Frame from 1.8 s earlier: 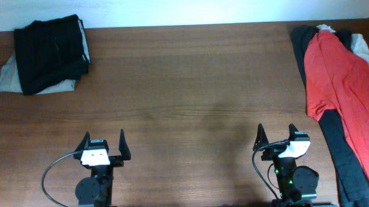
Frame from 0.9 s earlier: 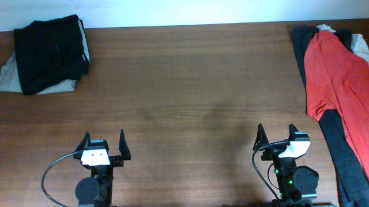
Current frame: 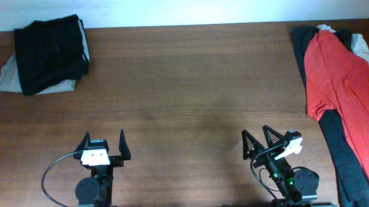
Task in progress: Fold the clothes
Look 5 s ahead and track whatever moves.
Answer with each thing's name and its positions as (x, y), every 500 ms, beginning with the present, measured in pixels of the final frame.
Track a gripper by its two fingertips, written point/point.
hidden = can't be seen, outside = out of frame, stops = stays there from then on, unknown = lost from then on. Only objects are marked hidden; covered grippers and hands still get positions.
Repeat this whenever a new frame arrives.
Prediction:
red T-shirt with white print: (341, 90) (341, 90) (341, 90) (341, 90) (341, 90) (341, 90) (336, 87) (320, 86) (278, 99) (236, 111) (219, 116)
robot's right gripper: (244, 131)/(263, 126) (245, 130)/(263, 123) (304, 76)/(330, 91) (311, 98)/(329, 112) (314, 107)/(328, 119) (312, 106)/(324, 116) (318, 109)/(318, 109) (299, 77)/(299, 77) (158, 95)/(158, 95) (179, 95)/(201, 99) (242, 86)/(264, 100)

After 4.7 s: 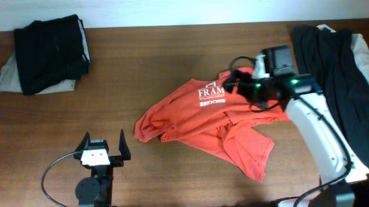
red T-shirt with white print: (219, 116) (219, 116) (219, 116) (219, 116) (219, 116) (219, 116) (219, 116) (219, 116) (219, 116) (208, 117) (189, 119)
robot's left gripper: (89, 133)/(121, 131) (89, 133)/(121, 131) (89, 133)/(121, 131) (89, 133)/(121, 131) (89, 133)/(121, 131) (105, 123)/(138, 133) (135, 97)/(157, 110) (116, 126)/(142, 119) (126, 134)/(141, 130) (134, 132)/(134, 132) (91, 121)/(91, 121)
robot's right gripper: (225, 85)/(247, 97) (242, 86)/(265, 100) stops

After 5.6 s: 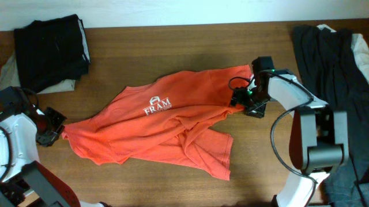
red T-shirt with white print: (167, 121) (168, 116) (172, 95) (172, 95) (172, 95) (172, 95) (162, 109) (161, 104) (170, 78) (178, 62) (181, 82)
robot's left gripper: (63, 130)/(63, 130) (63, 129)/(63, 129) (74, 123)/(74, 123) (75, 125)/(75, 125) (75, 124)/(75, 124) (75, 124)/(75, 124) (48, 96)/(48, 96) (34, 102)/(34, 102) outside (80, 65)/(80, 65) (55, 96)/(55, 96)
robot's right gripper: (229, 105)/(247, 113) (235, 58)/(235, 58) (240, 40)/(265, 51) (224, 102)/(256, 103) (222, 125)/(239, 127) (230, 125)/(231, 125) (259, 80)/(259, 80) (294, 71)/(294, 71) outside (294, 54)/(295, 54) (310, 82)/(311, 82)

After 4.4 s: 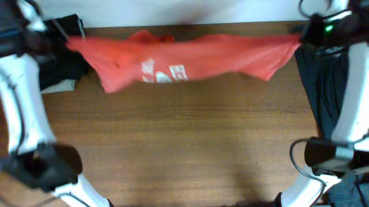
red T-shirt with white print: (178, 58) (181, 78) (184, 98) (185, 111) (184, 113) (183, 113) (180, 114) (173, 116) (169, 117) stops
robot's left gripper: (66, 42)/(66, 42) (58, 87)/(58, 87) (62, 139)/(62, 139) (83, 123)/(83, 123) (87, 101)/(87, 101) (90, 102)/(104, 94) (114, 128)/(114, 128) (107, 135)/(107, 135) (85, 134)/(85, 134) (131, 63)/(156, 58) (133, 65)/(158, 60)
robot's right gripper: (300, 42)/(300, 42) (309, 66)/(309, 66) (299, 128)/(299, 128) (287, 129)/(287, 129) (280, 120)/(281, 120) (271, 114)/(295, 130) (267, 139)/(272, 141) (262, 147)/(262, 147) (274, 127)/(277, 129) (260, 95)/(283, 107) (259, 95)/(283, 107)

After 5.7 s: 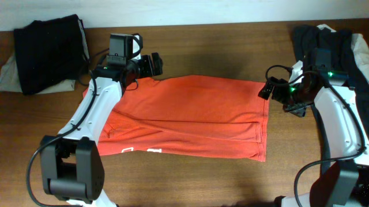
red T-shirt with white print: (169, 117) (169, 117) (169, 117) (169, 117) (169, 116) (170, 115) (170, 115) (170, 122) (167, 128) (163, 132) (163, 132)
robot's left gripper: (135, 66)/(160, 61) (137, 55)/(162, 54) (137, 58)/(156, 59) (139, 67)/(146, 68) (140, 65)/(142, 66) (140, 64)/(142, 65) (132, 50)/(132, 50) (90, 80)/(90, 80) (93, 105)/(93, 105) (81, 127)/(91, 125) (108, 108)/(108, 108)
robot's right gripper: (259, 95)/(283, 107) (259, 93)/(282, 105) (258, 97)/(282, 108) (258, 98)/(280, 108) (261, 86)/(273, 90) (263, 86)/(266, 86) (271, 81)/(271, 81) (280, 98)/(280, 98) (284, 115)/(284, 115) (268, 140)/(274, 142) (267, 124)/(268, 124)

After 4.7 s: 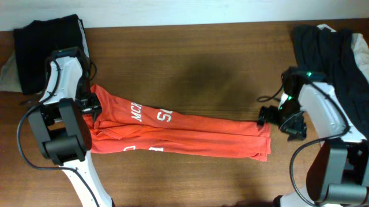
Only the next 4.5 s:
red T-shirt with white print: (163, 132) (163, 132) (150, 133) (146, 133) (142, 133) (141, 133) (151, 132) (151, 132) (149, 132) (148, 132)
robot's left gripper: (76, 127)/(94, 122) (122, 117)/(122, 117) (105, 124)/(105, 124) (80, 120)/(81, 119) (68, 123)/(92, 108) (68, 123)/(92, 108) (72, 120)/(96, 106) stops
robot's right gripper: (259, 131)/(287, 141) (254, 137)/(254, 137) (248, 141)/(249, 141) (254, 105)/(273, 112) (231, 124)/(250, 131) (248, 132)/(248, 132) (234, 117)/(234, 117) (191, 130)/(192, 129) (196, 127)/(206, 127) (177, 134)/(180, 133)

